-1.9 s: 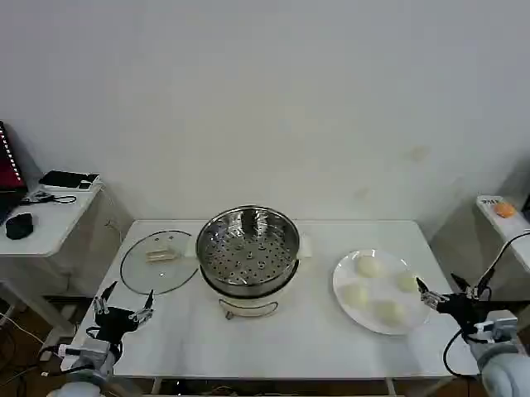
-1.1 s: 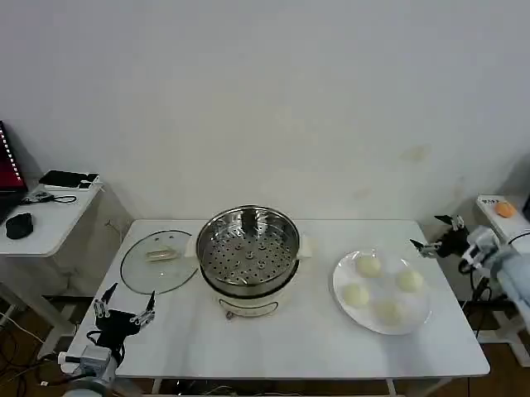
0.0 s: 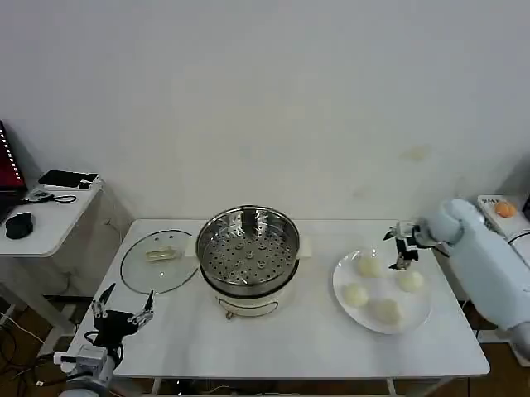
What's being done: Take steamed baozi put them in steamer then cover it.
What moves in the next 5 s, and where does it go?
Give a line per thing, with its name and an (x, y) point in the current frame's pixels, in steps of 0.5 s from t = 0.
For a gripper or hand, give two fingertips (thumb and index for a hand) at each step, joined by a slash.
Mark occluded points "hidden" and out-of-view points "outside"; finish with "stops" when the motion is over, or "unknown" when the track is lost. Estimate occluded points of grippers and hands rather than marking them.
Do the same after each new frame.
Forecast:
white baozi: (368, 265) (368, 265) (368, 265) (366, 263) (370, 248) (363, 226) (327, 206) (287, 205) (269, 210) (258, 220) (250, 227)
robot's left gripper: (120, 281)/(153, 288) (120, 282)/(154, 288) (120, 283)/(153, 290) (120, 284)/(153, 290) (121, 284)/(154, 290) (121, 280)/(154, 287) (118, 283)/(152, 289) (115, 288)/(149, 294) (116, 291)/(150, 297) (115, 293)/(148, 299) (112, 294)/(146, 299)
robot's right gripper: (383, 269)/(379, 246) (368, 276)/(363, 254) (367, 279)/(362, 256) (368, 277)/(363, 257) (371, 268)/(368, 247) (358, 236)/(353, 214) (324, 210)/(315, 187) (292, 220)/(273, 203) (277, 220)/(254, 212) (267, 230)/(245, 224) (259, 235)/(237, 228)

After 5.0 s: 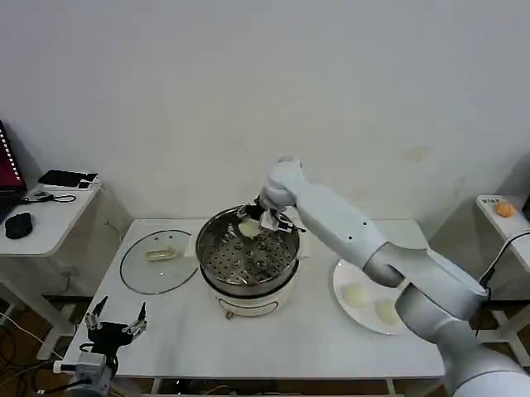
robot's right gripper: (259, 235)/(237, 228) (254, 238)/(232, 231) (257, 234)/(233, 227) (256, 211)/(236, 193) (301, 202)/(291, 174) (360, 253)/(355, 226) (366, 285)/(361, 259) (361, 300)/(355, 275) (359, 304)/(353, 280) (357, 307)/(351, 283) (356, 308)/(349, 285)

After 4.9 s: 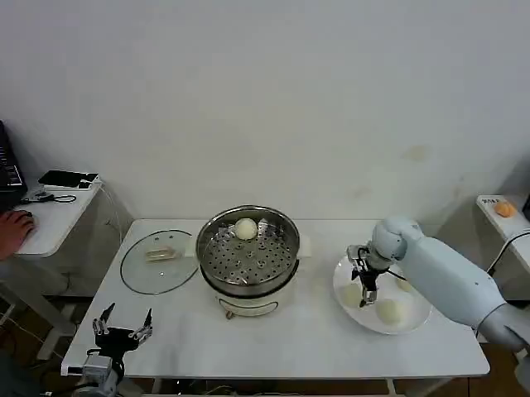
white baozi: (354, 294) (354, 294) (355, 288) (345, 253) (317, 227) (268, 225) (236, 242) (223, 254) (220, 254) stops
robot's left gripper: (119, 300)/(152, 305) (119, 301)/(152, 305) (121, 299)/(154, 304) (122, 291)/(155, 297) (117, 286)/(151, 292) (117, 280)/(152, 284) (117, 279)/(153, 283) (118, 281)/(153, 285) stops
robot's right gripper: (356, 308)/(350, 285) (355, 308)/(350, 288) (356, 301)/(351, 281) (354, 266)/(349, 245) (314, 236)/(307, 213) (263, 239)/(256, 217) (233, 259)/(227, 238) (224, 273)/(218, 252) (219, 268)/(214, 247) (218, 268)/(212, 244) (222, 261)/(217, 237)

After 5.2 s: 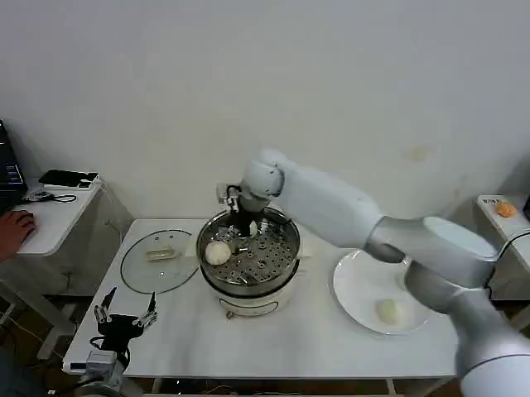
white baozi: (390, 311) (390, 311) (390, 311) (390, 311) (390, 311) (390, 311) (390, 311) (390, 311) (392, 305) (372, 262) (311, 226)
robot's left gripper: (121, 285)/(155, 289) (118, 285)/(153, 289) (121, 286)/(156, 290) (121, 292)/(155, 296) (119, 294)/(153, 299) stops
robot's right gripper: (232, 255)/(226, 230) (299, 237)/(292, 211) (371, 264)/(364, 238) (388, 300)/(379, 275) (389, 317)/(380, 292) (389, 324)/(380, 299) (393, 327)/(384, 302) (391, 326)/(384, 304) (392, 320)/(385, 298) (369, 275)/(361, 253) (312, 242)/(299, 221)

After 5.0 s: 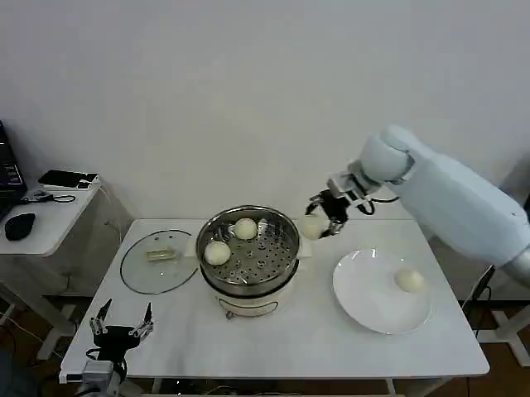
white baozi: (311, 226) (278, 232) (260, 242) (248, 254) (252, 264) (255, 270) (255, 273) stops
human hand: outside outside outside outside outside (13, 215)/(20, 198) (9, 218)/(21, 207) (6, 219)/(20, 210) stops
robot's left gripper: (116, 296)/(151, 299) (113, 296)/(149, 299) (109, 295)/(145, 297) (108, 295)/(144, 296) (108, 293)/(145, 295) (108, 293)/(144, 295) (107, 293)/(143, 294) (111, 291)/(147, 293) (119, 289)/(154, 291) (128, 285)/(162, 289) (129, 291)/(162, 296)
robot's right gripper: (312, 242)/(299, 221) (285, 247)/(265, 231) (267, 256)/(244, 245) (259, 267)/(235, 259) (264, 276)/(240, 270) (268, 282)/(243, 276) (267, 284)/(239, 276) (274, 258)/(248, 245) (324, 227)/(310, 202) (379, 250)/(375, 225) (400, 277)/(398, 254)

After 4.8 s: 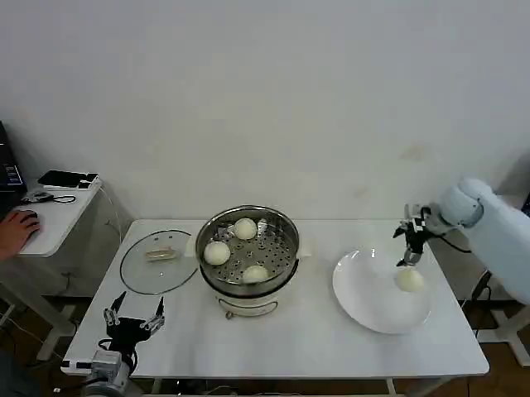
white baozi: (409, 280) (409, 280) (409, 280) (409, 280) (402, 273) (386, 253) (369, 233) (325, 224) (281, 214) (262, 218) (262, 228)
robot's right gripper: (394, 267)/(392, 243) (405, 287)/(403, 263) (407, 292)/(403, 269) (408, 293)/(403, 270) (409, 292)/(404, 271) (409, 284)/(405, 263) (366, 245)/(362, 222) (310, 218)/(306, 193) (270, 221)/(266, 196) (259, 233)/(254, 209) (261, 243)/(256, 220)

